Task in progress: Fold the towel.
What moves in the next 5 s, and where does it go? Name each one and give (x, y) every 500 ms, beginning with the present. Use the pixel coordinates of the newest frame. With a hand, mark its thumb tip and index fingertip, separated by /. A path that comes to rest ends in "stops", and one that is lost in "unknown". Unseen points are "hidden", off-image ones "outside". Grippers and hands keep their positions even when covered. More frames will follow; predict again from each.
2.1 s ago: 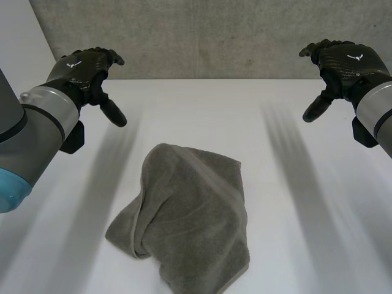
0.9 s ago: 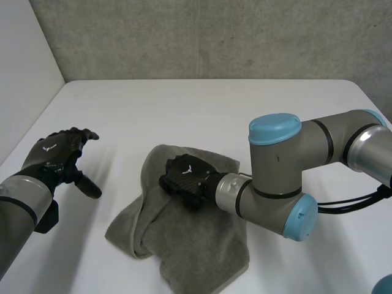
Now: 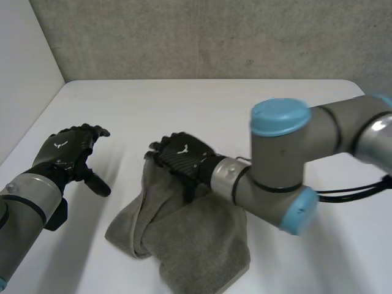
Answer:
gray towel: (188, 216) (190, 213) (206, 207) (220, 207) (218, 208) (187, 15) (206, 154) (212, 166) (213, 166) (210, 168) (208, 170)
left robot hand: (108, 194)/(109, 134) (109, 192)/(110, 133) (124, 194)/(128, 133) (170, 217)/(182, 161) (181, 211)/(189, 184) outside (151, 168)/(168, 138) (140, 188)/(155, 158) (131, 210)/(149, 178) (119, 182)/(130, 159) (107, 153)/(112, 140)
right robot hand: (187, 201)/(147, 157) (194, 195)/(169, 172) (261, 184)/(236, 150) (286, 188)/(257, 143) (266, 198)/(246, 182) outside (258, 171)/(243, 149) (265, 188)/(252, 169) (274, 180)/(265, 161) (281, 192)/(273, 174) (288, 205)/(281, 187)

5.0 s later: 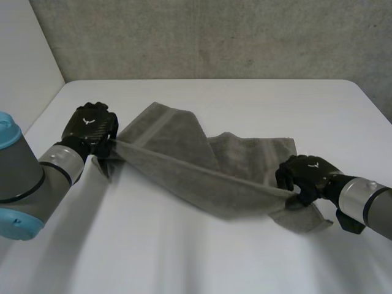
gray towel: (208, 170) (217, 168) (224, 165) (218, 159) (212, 152) (205, 146) (207, 147) (208, 148) (210, 149) (212, 150) (214, 151)
left robot hand: (107, 153)/(112, 140) (111, 170)/(123, 151) (113, 174)/(122, 156) (107, 154)/(115, 139) (101, 135)/(108, 121) (95, 115)/(101, 104) (97, 133)/(104, 120) (100, 151)/(106, 137) (102, 168)/(108, 154) (77, 158)/(85, 141) (52, 148)/(61, 128)
right robot hand: (288, 205)/(281, 187) (312, 184)/(299, 168) (325, 176)/(315, 164) (324, 156)/(313, 143) (322, 136)/(310, 123) (321, 116)/(308, 102) (320, 137)/(308, 124) (319, 158)/(308, 146) (318, 179)/(308, 168) (341, 157)/(331, 145) (364, 134)/(353, 121)

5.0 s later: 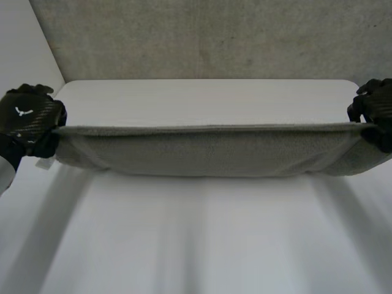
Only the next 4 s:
gray towel: (214, 151) (212, 160) (209, 166) (208, 165) (208, 165) (209, 165) (214, 165) (219, 169) (224, 173)
left robot hand: (52, 148)/(61, 128) (81, 143)/(88, 127) (93, 150)/(101, 132) (93, 154)/(102, 122) (85, 156)/(95, 112) (91, 172)/(102, 126) (91, 173)/(103, 126) (98, 168)/(110, 121) (105, 164)/(116, 116)
right robot hand: (364, 134)/(353, 121) (330, 137)/(318, 122) (318, 148)/(303, 129) (321, 160)/(302, 124) (328, 167)/(308, 125) (333, 193)/(316, 165) (322, 185)/(309, 170) (269, 182)/(246, 156) (217, 179)/(182, 143)

